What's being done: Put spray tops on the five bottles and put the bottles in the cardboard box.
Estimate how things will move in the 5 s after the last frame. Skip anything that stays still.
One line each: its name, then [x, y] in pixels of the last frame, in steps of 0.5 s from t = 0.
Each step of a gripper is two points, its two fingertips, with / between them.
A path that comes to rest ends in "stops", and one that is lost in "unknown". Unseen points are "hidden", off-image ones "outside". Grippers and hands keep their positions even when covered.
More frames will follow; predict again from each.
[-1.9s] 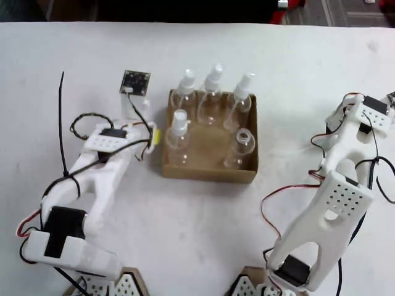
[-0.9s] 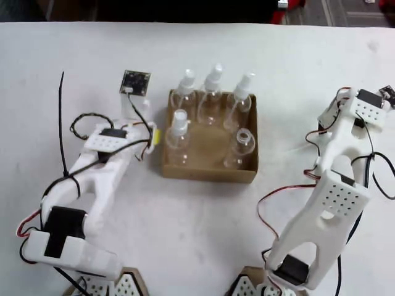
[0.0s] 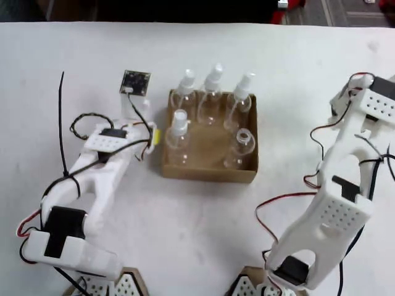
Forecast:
white spray top with tube: hidden [367, 88] [364, 75] [355, 71] [334, 94] [304, 124] [281, 130] [280, 134] [278, 133] [270, 111] [261, 100]
right gripper: [336, 106]/[343, 115] [372, 75]/[381, 85] [365, 60]/[380, 72] [351, 54]/[372, 66] [323, 78]/[352, 84] [290, 109]/[320, 109] [266, 117]/[293, 113] [267, 123]/[295, 119] [265, 121]/[293, 118] [257, 101]/[281, 96] [249, 91]/[270, 84]

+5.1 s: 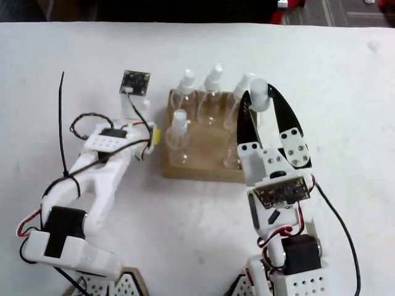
white spray top with tube: [259, 99] [246, 104] [247, 98] [247, 96] [247, 94] [248, 92] [245, 101] [242, 110] [239, 118] [238, 124] [241, 131]
right gripper: [247, 90]/[267, 84] [233, 93]/[252, 87] [235, 89]/[255, 82] [235, 87]/[255, 80] [236, 86]/[255, 79] [236, 84]/[256, 77] [234, 93]/[252, 87] [231, 102]/[249, 96] [229, 111]/[246, 106] [228, 117]/[244, 113] [230, 119]/[248, 113]

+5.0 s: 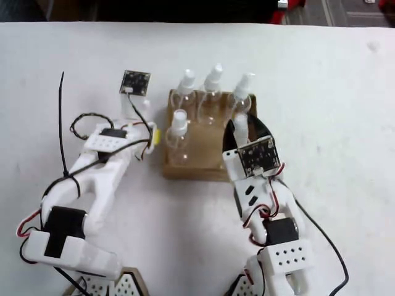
left gripper: [135, 137]/[156, 138] [135, 136]/[156, 138] [135, 136]/[156, 137] [135, 136]/[156, 137] [135, 136]/[156, 137] [135, 136]/[156, 137] [135, 136]/[156, 137] [135, 136]/[156, 137] [135, 136]/[156, 137] [130, 132]/[144, 133] [124, 127]/[131, 128]
right gripper: [230, 119]/[248, 113] [236, 118]/[256, 108] [245, 120]/[263, 114] [248, 122]/[258, 121] [261, 135]/[269, 134] [259, 153]/[266, 151] [257, 170]/[263, 169] [256, 187]/[261, 186] [257, 202]/[262, 201] stops

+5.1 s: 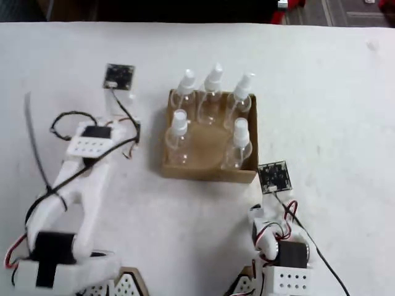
left gripper: [123, 126]/[128, 127] [108, 117]/[113, 118] [98, 115]/[102, 116] [88, 114]/[92, 115] [82, 118]/[86, 120] [94, 146]/[99, 147] [105, 173]/[109, 174] [111, 196]/[116, 197] stops

